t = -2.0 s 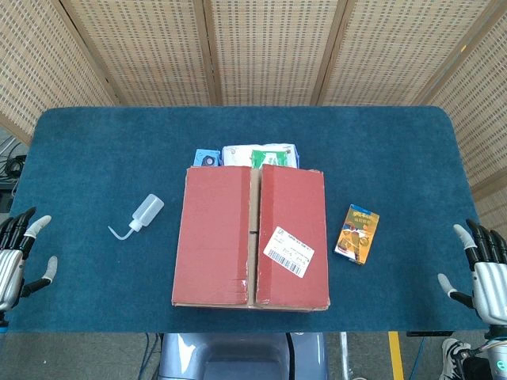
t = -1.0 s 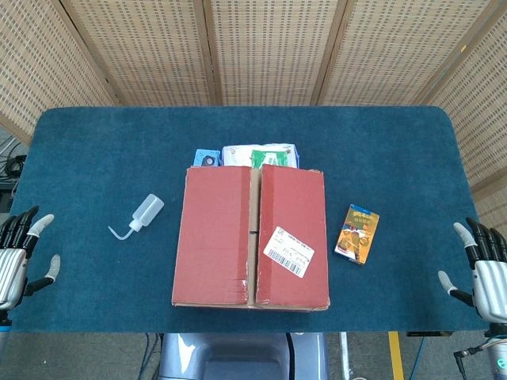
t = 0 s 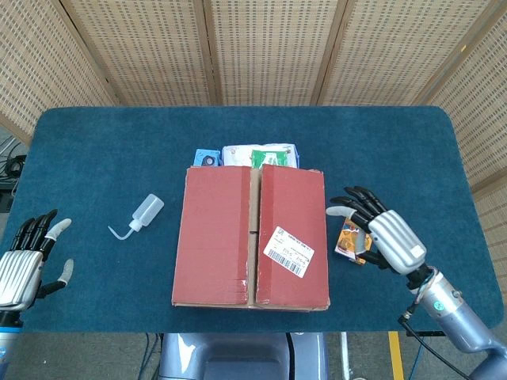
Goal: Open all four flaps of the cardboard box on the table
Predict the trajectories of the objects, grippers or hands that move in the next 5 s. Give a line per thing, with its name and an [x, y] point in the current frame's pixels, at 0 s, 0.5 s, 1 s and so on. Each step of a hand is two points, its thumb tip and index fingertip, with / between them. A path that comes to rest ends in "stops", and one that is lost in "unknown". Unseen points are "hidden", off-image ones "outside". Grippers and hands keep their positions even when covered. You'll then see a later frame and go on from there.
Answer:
red cardboard box: [251, 238] [251, 238] [251, 238] [251, 238] [251, 238] [252, 237] [251, 236] [257, 235] [276, 235] [267, 239] [265, 239]
left robot hand: [70, 260]/[70, 221] [75, 259]/[76, 220] [78, 260]/[78, 221] [79, 261]/[79, 222] [79, 260]/[79, 221] [76, 258]/[77, 219] [76, 256]/[77, 218] [74, 256]/[75, 217] [77, 256]/[78, 217] [85, 253]/[89, 214] [115, 246]/[133, 210]
right robot hand: [360, 234]/[327, 211] [303, 245]/[267, 232] [272, 252]/[240, 246] [267, 251]/[244, 250] [271, 248]/[253, 249] [277, 247]/[262, 249] [309, 227]/[291, 226] [343, 215]/[325, 213] [369, 213]/[353, 208] [392, 212]/[374, 206] [408, 217]/[384, 195]

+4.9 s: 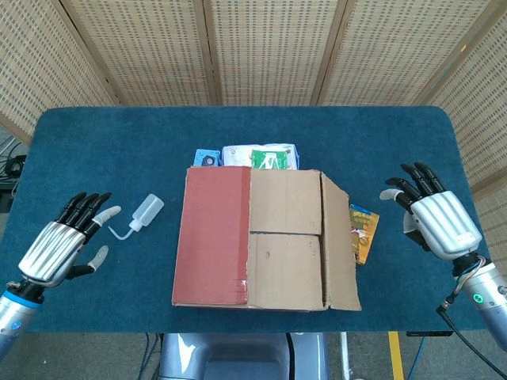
red cardboard box: [265, 239] [265, 239] [265, 239] [265, 239] [265, 239] [265, 239] [265, 237] [263, 236] [254, 234] [230, 235] [245, 240]
left robot hand: [105, 248]/[120, 208] [153, 241]/[186, 216] [196, 249]/[231, 232] [232, 251]/[260, 239] [240, 251]/[262, 244] [233, 247]/[251, 241] [218, 242]/[237, 236] [185, 238]/[209, 229] [148, 234]/[174, 224] [110, 234]/[140, 225] [133, 238]/[154, 192]
right robot hand: [406, 215]/[381, 196] [416, 226]/[394, 191] [426, 231]/[404, 195] [434, 232]/[412, 196] [438, 231]/[416, 195] [439, 229]/[417, 193] [436, 226]/[416, 190] [432, 224]/[410, 188] [428, 223]/[406, 188] [424, 226]/[402, 189] [422, 228]/[401, 193]

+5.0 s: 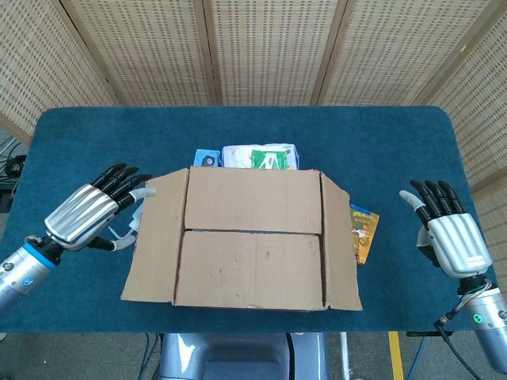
red cardboard box: [245, 240] [246, 240] [246, 240] [246, 240] [246, 240] [246, 240] [246, 239] [247, 227] [248, 216] [247, 227] [247, 227]
left robot hand: [133, 238]/[154, 192] [172, 237]/[197, 186] [199, 236]/[224, 185] [210, 233]/[233, 183] [213, 232]/[234, 180] [201, 218]/[222, 157] [196, 181]/[208, 115] [205, 153]/[219, 92] [206, 144]/[222, 87] [208, 160]/[223, 102] [204, 201]/[223, 157]
right robot hand: [422, 228]/[401, 193] [427, 228]/[406, 193] [432, 228]/[412, 193] [440, 229]/[420, 193] [443, 228]/[424, 192] [444, 227]/[425, 192] [447, 229]/[428, 192] [451, 229]/[432, 193] [454, 231]/[436, 194] [451, 230]/[433, 194] [448, 232]/[430, 196]

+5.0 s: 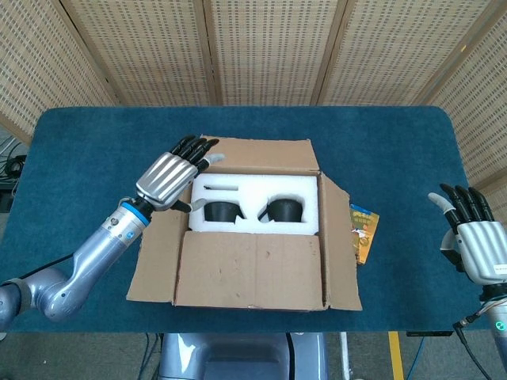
red cardboard box: [247, 227] [247, 227] [247, 227] [247, 227] [247, 227] [247, 227] [247, 227] [247, 227] [247, 227] [247, 233] [247, 255]
left robot hand: [204, 201]/[223, 157] [208, 235]/[219, 211] [210, 219]/[223, 220] [211, 222]/[224, 224] [213, 226]/[226, 230] [213, 229]/[225, 234] [215, 227]/[228, 232] [212, 235]/[229, 240] [206, 253]/[228, 266] [194, 292]/[217, 317] [181, 321]/[202, 345]
right robot hand: [448, 232]/[430, 196] [452, 235]/[434, 198] [455, 235]/[438, 199] [459, 235]/[441, 199] [460, 234]/[443, 198] [463, 235]/[447, 198] [465, 235]/[448, 199] [460, 235]/[443, 198] stops

